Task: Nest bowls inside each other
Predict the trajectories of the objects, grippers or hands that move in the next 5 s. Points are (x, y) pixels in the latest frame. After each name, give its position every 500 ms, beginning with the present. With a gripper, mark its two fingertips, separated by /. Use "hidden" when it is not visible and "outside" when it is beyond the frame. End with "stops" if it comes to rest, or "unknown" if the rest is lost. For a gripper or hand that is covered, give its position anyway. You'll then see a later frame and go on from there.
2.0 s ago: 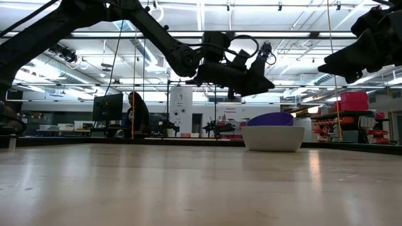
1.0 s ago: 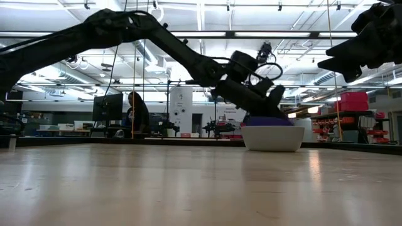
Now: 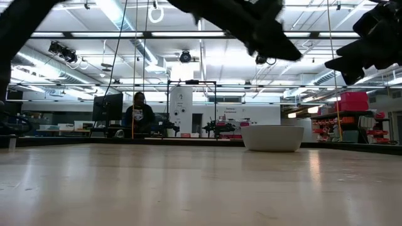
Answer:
robot's left gripper: (295, 59)/(299, 58) (216, 28)/(218, 25) (174, 52)/(172, 46) (89, 74)/(75, 57) (4, 80)/outside outside outside outside outside (83, 119)/(82, 119) (210, 67)/(210, 66)
robot's right gripper: (337, 55)/(326, 66) (341, 17)/(324, 29) (334, 53)/(318, 63) (333, 62)/(318, 70) stops

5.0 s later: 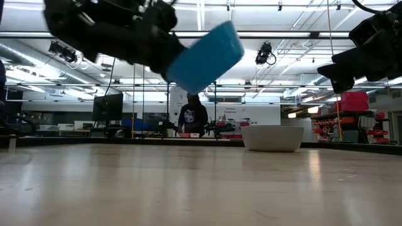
blue bowl: (205, 58) (227, 72) (248, 87) (269, 101) (266, 117) (267, 125) (267, 126) (265, 127) (264, 130) stops
robot's left gripper: (210, 67)/(210, 66) (255, 79)/(255, 79) (273, 90)/(273, 90) (262, 102)/(262, 102) (258, 116)/(258, 116) (260, 126)/(260, 126) (257, 124)/(257, 124) (255, 126)/(255, 126) (255, 123)/(264, 123) (261, 116)/(272, 114) (251, 78)/(261, 74)
robot's right gripper: (332, 61)/(319, 71) (332, 62)/(319, 72) (333, 63)/(318, 75) (332, 67)/(318, 78) (332, 68)/(319, 78) (333, 67)/(318, 79) (333, 66)/(318, 79) (331, 67)/(319, 79) (332, 67)/(319, 79) (332, 66)/(318, 80) (332, 70)/(318, 82)

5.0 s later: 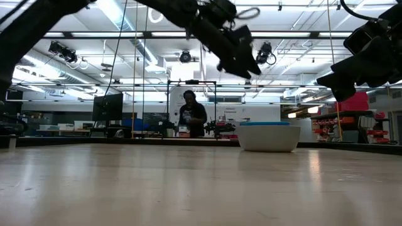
robot's left gripper: (251, 78)/(261, 74) outside (155, 22)/outside (114, 58)/(85, 36) (99, 94)/(72, 73) (92, 65)/(57, 37) (91, 49)/(60, 22) (94, 56)/(67, 30) (94, 57)/(67, 31) (95, 69)/(70, 44) (105, 68)/(88, 46)
robot's right gripper: (332, 70)/(318, 82) (337, 53)/(322, 66) (352, 29)/(329, 46) (352, 29)/(329, 47) (352, 29)/(328, 48) (354, 28)/(327, 48) (353, 29)/(327, 49) (352, 33)/(329, 49) (326, 57)/(315, 65) (339, 51)/(324, 60) (342, 49)/(325, 60)

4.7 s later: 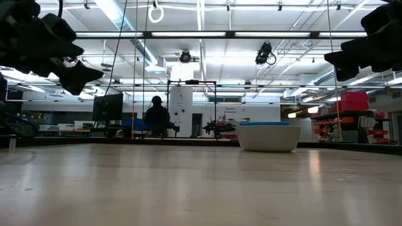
robot's left gripper: (101, 78)/(82, 57) (101, 50)/(76, 26) (103, 49)/(81, 26) (101, 52)/(77, 29) stops

